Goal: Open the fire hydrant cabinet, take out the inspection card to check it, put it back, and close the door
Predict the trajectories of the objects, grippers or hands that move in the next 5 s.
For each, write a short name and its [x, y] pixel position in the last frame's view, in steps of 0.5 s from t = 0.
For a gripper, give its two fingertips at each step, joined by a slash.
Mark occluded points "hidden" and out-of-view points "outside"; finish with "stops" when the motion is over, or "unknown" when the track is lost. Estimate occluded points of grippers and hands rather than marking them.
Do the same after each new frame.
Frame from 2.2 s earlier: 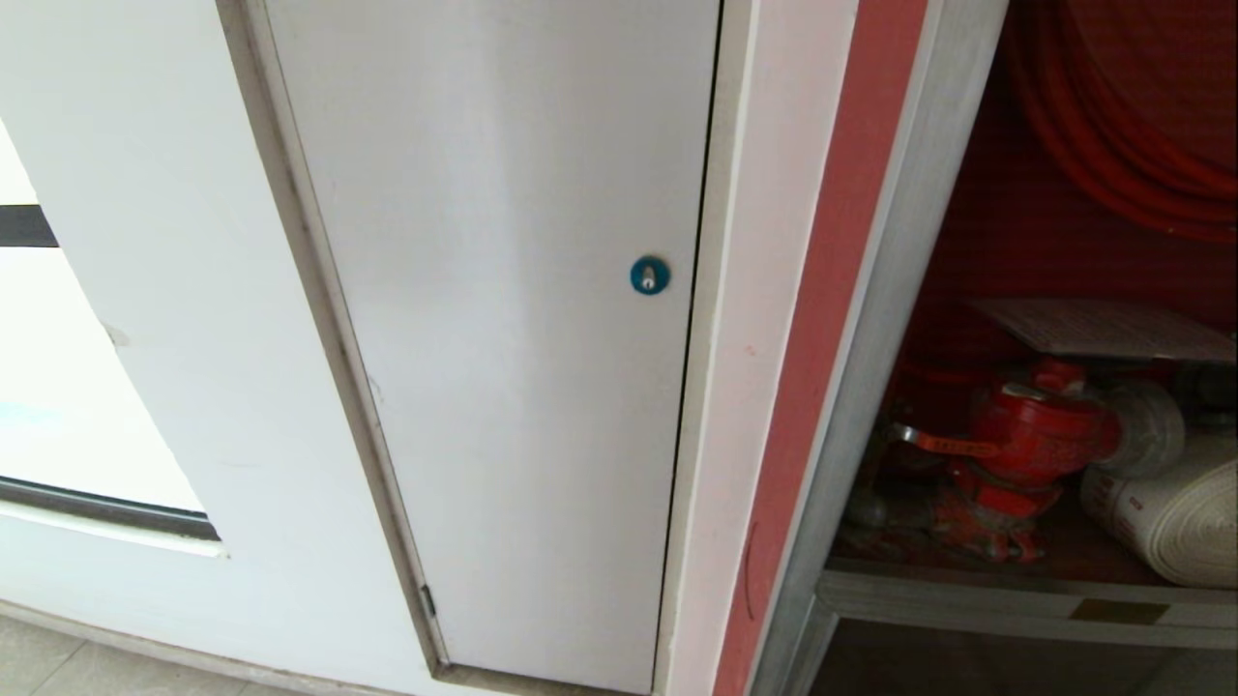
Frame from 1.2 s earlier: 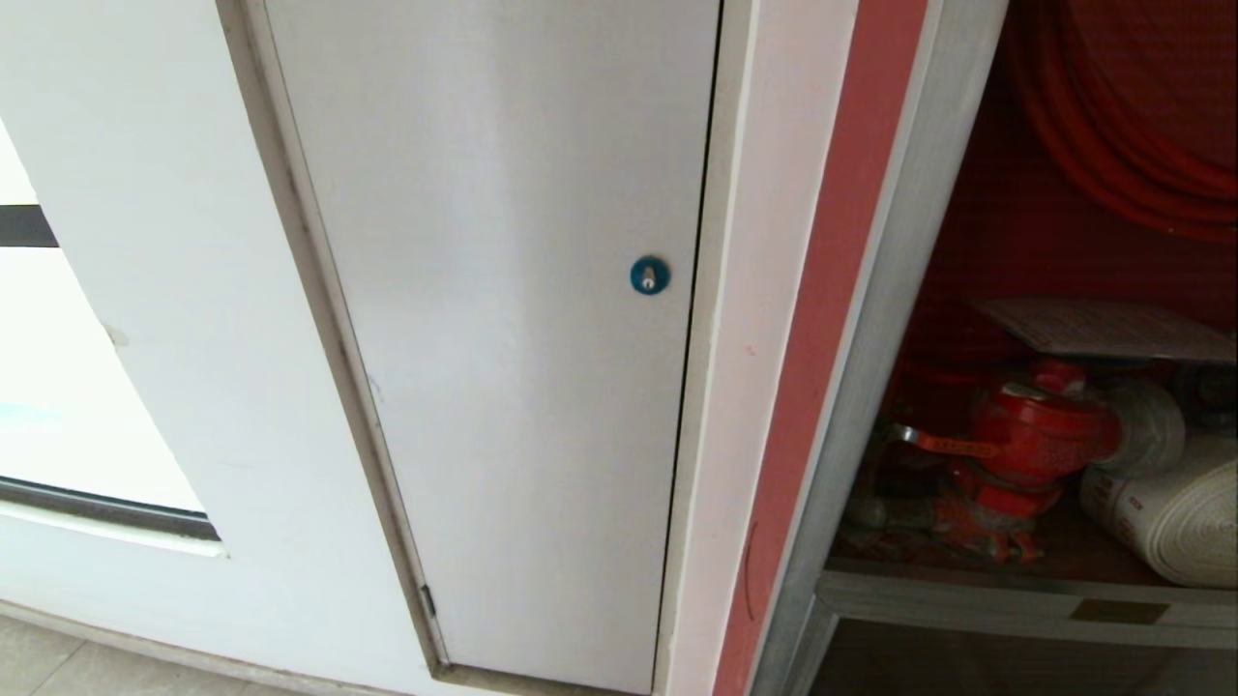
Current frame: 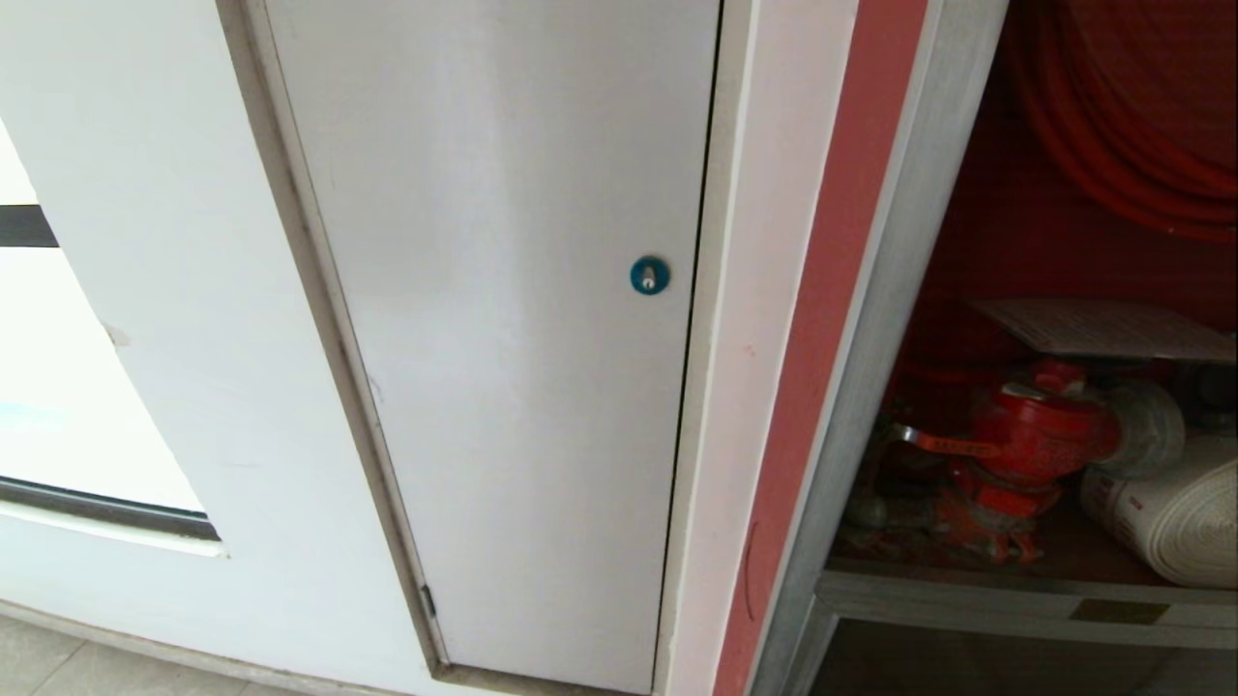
glass cabinet door with metal frame: hidden hidden hidden [1091, 276] [1064, 254] [1036, 232] [1023, 222] stops
black robot gripper: outside outside outside outside outside outside outside outside outside [1155, 449]/[1163, 437] [902, 356]/[909, 347]

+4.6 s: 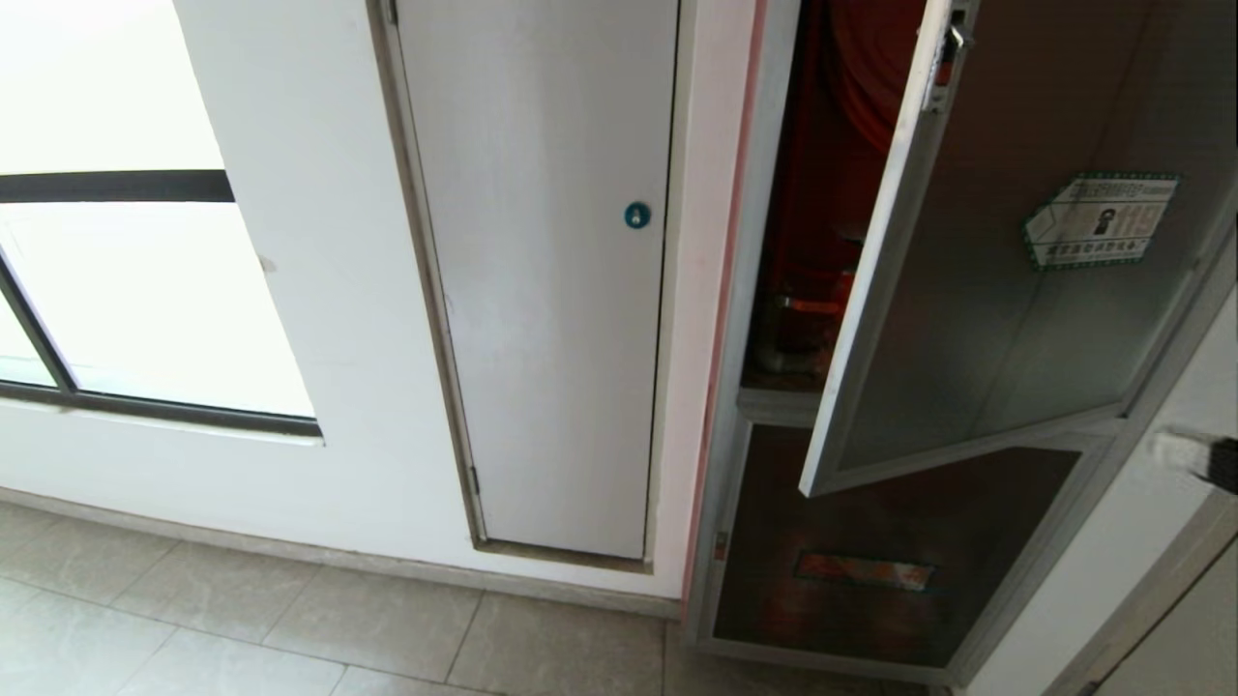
black robot gripper: [1155, 449]/[1163, 437] [857, 338]/[863, 330] [805, 305]/[812, 298] [823, 288]/[831, 280] [842, 270]/[849, 262] [860, 253]/[868, 245] [875, 247]/[883, 239] [889, 242]/[897, 234] [897, 242]/[905, 235] [905, 243]/[912, 235] [927, 241]/[935, 234]

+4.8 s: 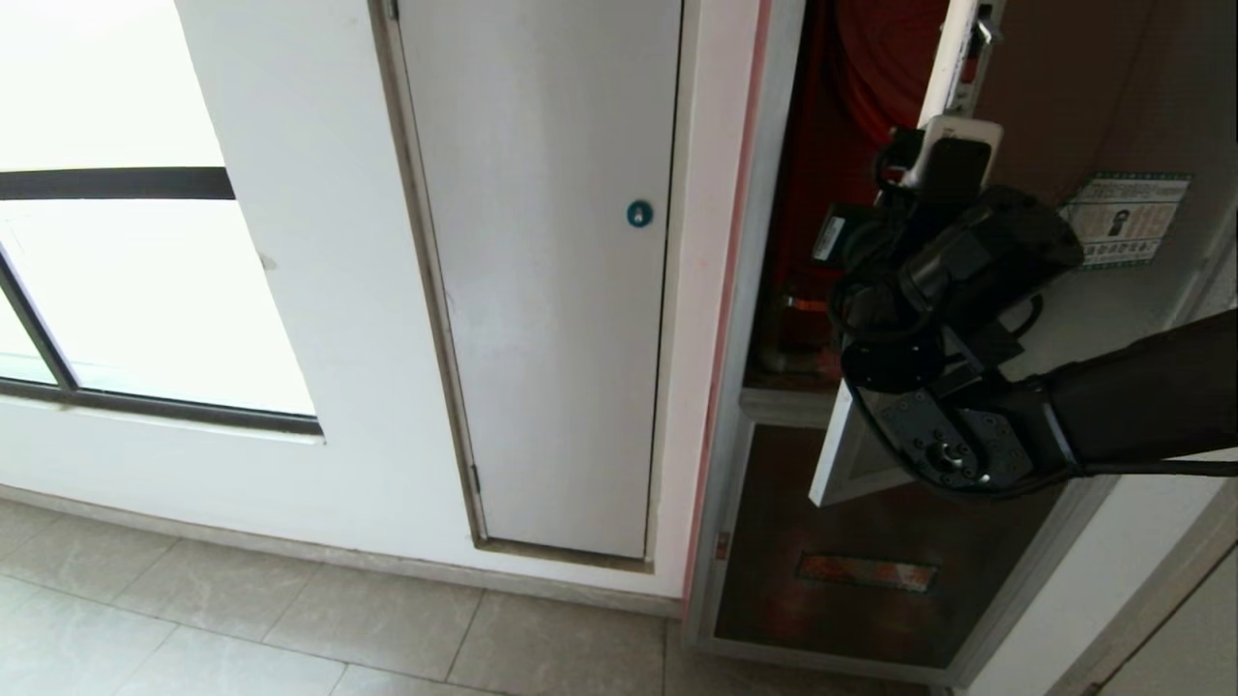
glass cabinet door with metal frame: [1035, 226] [1059, 239] [1083, 252] [1116, 278] [1169, 336] [1189, 392] [1199, 391] [1202, 379] stops
black robot gripper: [909, 244]/[917, 236] [955, 238]/[963, 230] [1001, 232]/[1008, 224] [1065, 234]/[1073, 226] [1168, 260]/[1176, 253] outside outside outside outside outside outside

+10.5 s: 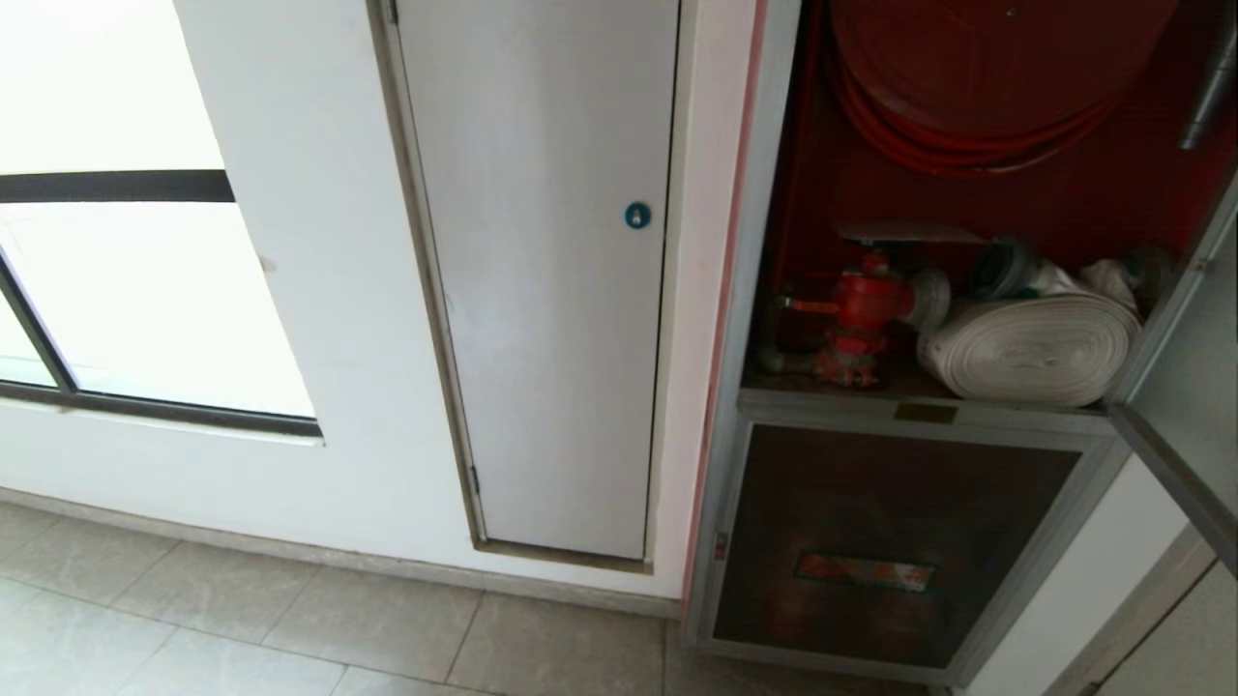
glass cabinet door with metal frame: [1201, 375] [1201, 375] [1201, 375] [1201, 375] [1213, 400] [1225, 425] hidden hidden hidden hidden hidden

